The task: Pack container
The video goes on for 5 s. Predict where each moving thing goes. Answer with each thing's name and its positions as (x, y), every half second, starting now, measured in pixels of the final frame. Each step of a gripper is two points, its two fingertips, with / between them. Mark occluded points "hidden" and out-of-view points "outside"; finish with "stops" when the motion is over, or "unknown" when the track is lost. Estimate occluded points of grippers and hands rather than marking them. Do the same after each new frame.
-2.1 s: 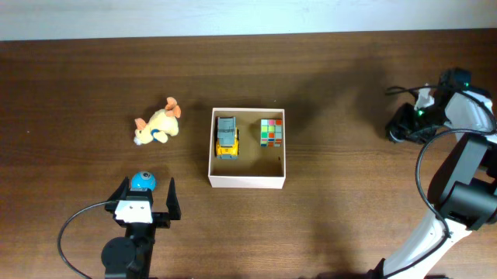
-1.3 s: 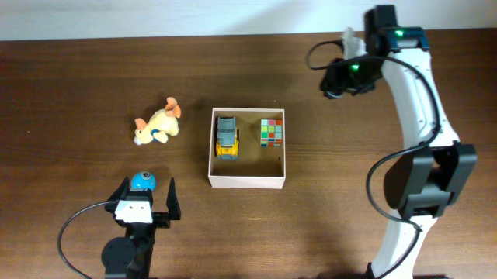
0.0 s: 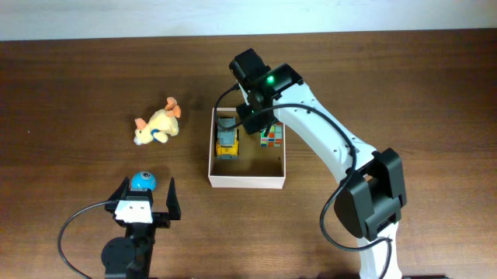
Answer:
robot's right gripper: (249, 125)/(264, 118) (239, 128)/(253, 121) (237, 126)/(251, 118) (241, 136)/(254, 126) (239, 133)/(251, 123) (242, 130)/(254, 121) (242, 132)/(254, 122) (241, 132)/(253, 123) (244, 130)/(258, 120) (249, 132)/(258, 125) (247, 117)/(256, 110)

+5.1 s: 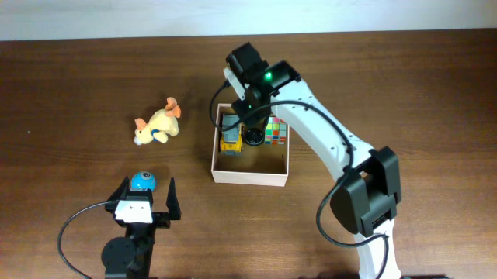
robot's left gripper: (129, 178)/(171, 178) (129, 178)/(171, 178) (129, 178)/(171, 178) (129, 178)/(171, 178) (126, 175)/(168, 175) (109, 146)/(158, 147) (132, 123)/(172, 126) (154, 125)/(187, 126) (137, 111)/(172, 116) (140, 112)/(174, 119) (159, 121)/(173, 124)
robot's right gripper: (247, 113)/(257, 106) (290, 74)/(308, 67) (355, 76)/(388, 80) (367, 113)/(407, 123) (362, 121)/(401, 130) stops

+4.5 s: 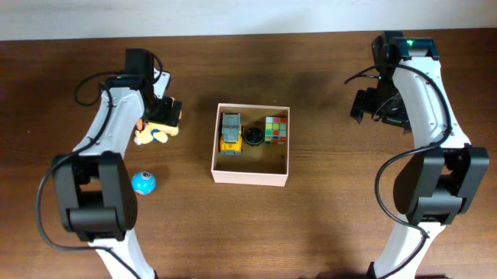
yellow plush duck: (158, 124) (158, 126) (163, 117) (196, 111) (247, 136) (261, 153) (253, 153) (254, 154) stops
robot's left gripper: (140, 112)/(174, 119) (159, 121)/(173, 124) (162, 119)/(173, 121) (194, 94)/(206, 100) (260, 133)/(267, 143) (263, 156)/(268, 166) (250, 145)/(256, 155) (255, 153)/(260, 162) (268, 155)/(273, 165) (268, 155)/(273, 165) (260, 157)/(266, 166)

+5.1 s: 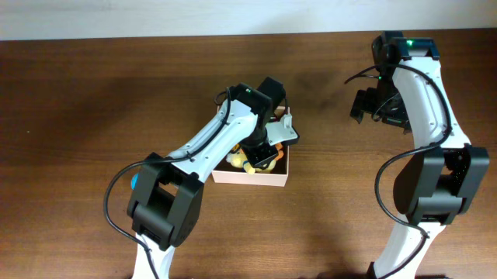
blue ball: (143, 183) (143, 183) (143, 183) hidden hidden (143, 183) (143, 183) (144, 183) (144, 183) (143, 183) (154, 166)
robot's left gripper: (260, 158)/(265, 167) (260, 157)/(266, 167) (258, 152)/(269, 172) (251, 110)/(270, 132) (137, 102)/(169, 105) (139, 160)/(169, 160) (136, 185)/(166, 185) (127, 184)/(157, 182) (130, 193)/(159, 192) (140, 192)/(151, 191) (146, 181)/(158, 179)

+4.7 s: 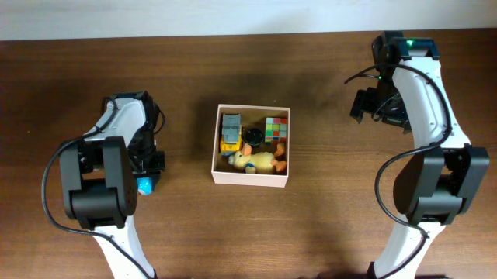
blue ball: (142, 184) (161, 154) (180, 124) (208, 118) (245, 134) (234, 156) (229, 156) (225, 156) stops
robot's left gripper: (140, 191)/(152, 190) (150, 163)/(162, 162) (176, 125)/(188, 126) (204, 121)/(217, 125) (238, 135)/(249, 141) (227, 159)/(238, 164) (217, 158)/(231, 165) (213, 156)/(232, 166) stops

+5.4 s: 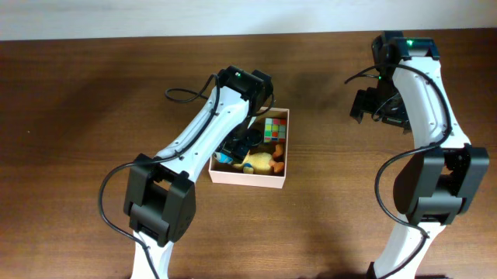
blue ball: (224, 154) (224, 161) stops
robot's left gripper: (211, 152)/(231, 162) (208, 151)/(233, 164) (208, 146)/(233, 159) (165, 73)/(198, 77) (99, 76)/(145, 68) (102, 76)/(147, 68) (100, 53)/(146, 42) (93, 62)/(143, 50) (95, 136)/(139, 123) (104, 166)/(146, 155) (121, 181)/(159, 173)

